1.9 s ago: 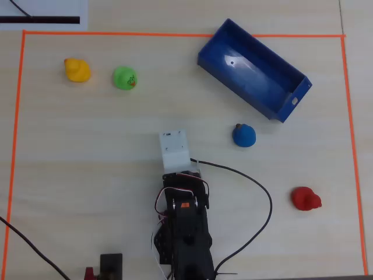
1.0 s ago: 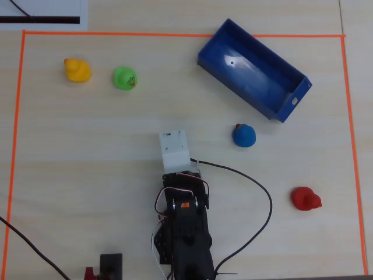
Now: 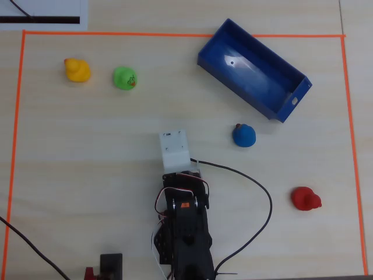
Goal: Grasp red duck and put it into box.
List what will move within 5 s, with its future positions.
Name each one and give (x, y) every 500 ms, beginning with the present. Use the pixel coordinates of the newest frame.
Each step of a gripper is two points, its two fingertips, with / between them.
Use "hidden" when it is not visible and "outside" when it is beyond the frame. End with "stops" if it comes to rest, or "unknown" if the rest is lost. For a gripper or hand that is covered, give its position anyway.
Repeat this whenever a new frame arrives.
gripper: (181, 173)/(178, 174) (181, 173)/(178, 174) (181, 173)/(178, 174) (181, 173)/(180, 173) (194, 155)/(194, 155) (274, 122)/(272, 120) (338, 208)/(334, 190) (316, 215)/(311, 195) (317, 199)/(311, 181) (319, 201)/(313, 182) (316, 201)/(312, 189)

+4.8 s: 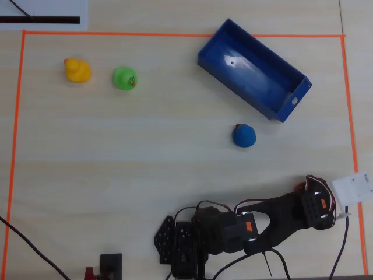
red rubber duck: (306, 195) hidden hidden hidden hidden hidden (251, 69) stops
gripper: (318, 201)/(312, 183) (317, 201)/(315, 196) (321, 176)/(319, 171) (293, 110)/(290, 107) (257, 72)/(254, 69) (258, 63)/(255, 61) (260, 67)/(247, 58) (279, 44)/(277, 41) (193, 150)/(193, 150) (183, 172)/(183, 172) (181, 174)/(181, 174)

